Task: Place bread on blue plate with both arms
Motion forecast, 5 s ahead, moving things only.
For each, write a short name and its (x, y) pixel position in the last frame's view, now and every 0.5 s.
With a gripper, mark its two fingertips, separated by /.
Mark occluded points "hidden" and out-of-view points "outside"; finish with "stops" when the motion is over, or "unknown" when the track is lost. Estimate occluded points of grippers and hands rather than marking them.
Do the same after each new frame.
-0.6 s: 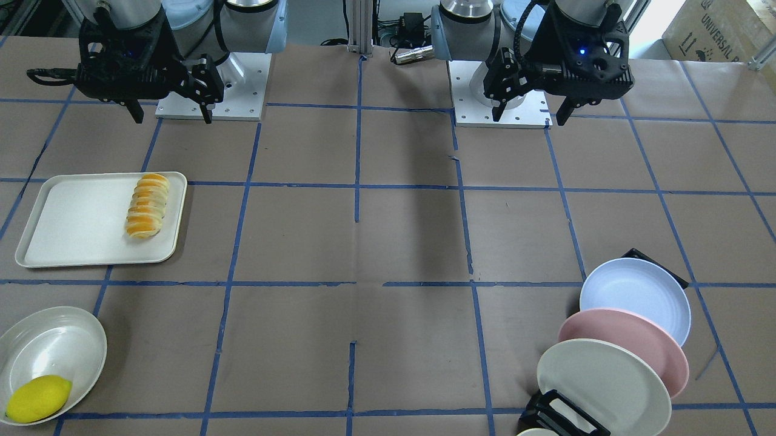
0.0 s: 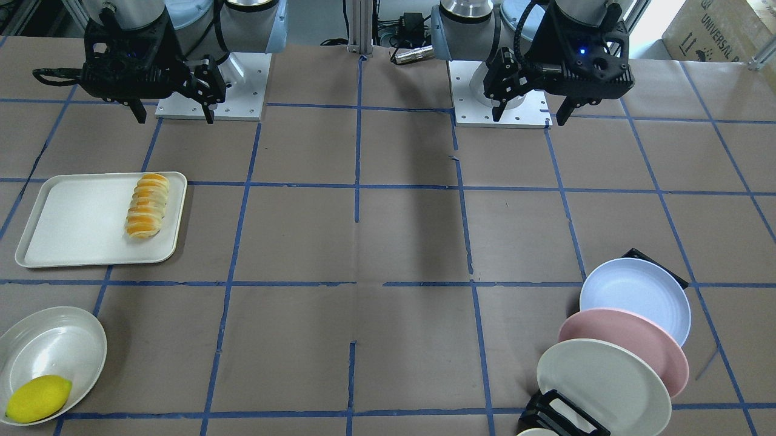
striped bread roll: (147, 206) (147, 206) (147, 206) (147, 206) (147, 206) (147, 206) (144, 206) (134, 201) (145, 191) (175, 179) (205, 167)
blue plate: (635, 305) (635, 305) (635, 305) (635, 305) (635, 305) (635, 305) (635, 305) (643, 307) (631, 286) (602, 245) (573, 205)
robot's left gripper: (556, 122)/(498, 118) (574, 128)/(517, 126) (662, 164)/(612, 165) (728, 210)/(685, 209) (729, 281)/(691, 276) (699, 309)/(666, 305) (679, 316)/(658, 313) (687, 319)/(685, 319) (712, 300)/(710, 300) (731, 245)/(729, 244) (653, 209)/(651, 208)
robot's right gripper: (209, 121)/(147, 120) (209, 126)/(147, 123) (176, 183)/(123, 183) (156, 214)/(113, 216) (166, 214)/(128, 217) (163, 210)/(125, 212) (154, 209)/(137, 210) (136, 204)/(130, 204) (134, 192)/(128, 192) (184, 175)/(177, 175) (208, 169)/(202, 169)

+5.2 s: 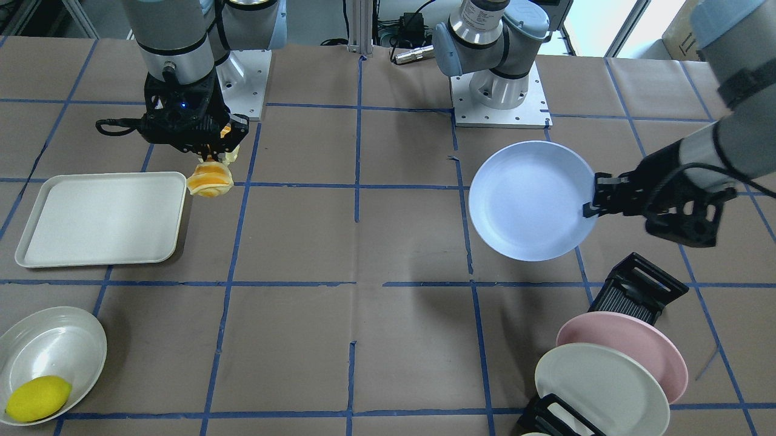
striped bread roll: (217, 163) (224, 164) (240, 176) (275, 210) (310, 242) (339, 265) (363, 284) stops
blue plate: (533, 201) (438, 245) (372, 275) (363, 280) (354, 283) stops
robot's left gripper: (590, 212)/(588, 212) (472, 258)/(470, 258) (407, 289)/(405, 288) (421, 292)/(397, 286) (505, 261)/(456, 255) (572, 191)/(513, 190) (567, 140)/(506, 136) (562, 127)/(503, 119) stops
robot's right gripper: (218, 167)/(211, 167) (227, 168)/(221, 168) (239, 171)/(233, 171) (277, 206)/(271, 207) (310, 240)/(305, 241) (349, 270)/(344, 271) (364, 280)/(359, 282) (363, 281)/(358, 283) (374, 271)/(340, 289) (357, 262)/(310, 282) (260, 264)/(196, 280)

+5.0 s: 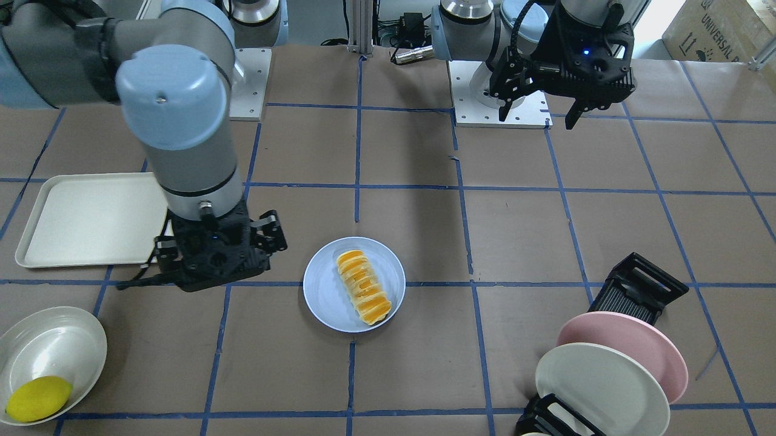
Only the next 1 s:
robot's right gripper: (269, 265)/(206, 281) (192, 194)/(124, 203) (187, 144)/(121, 152)

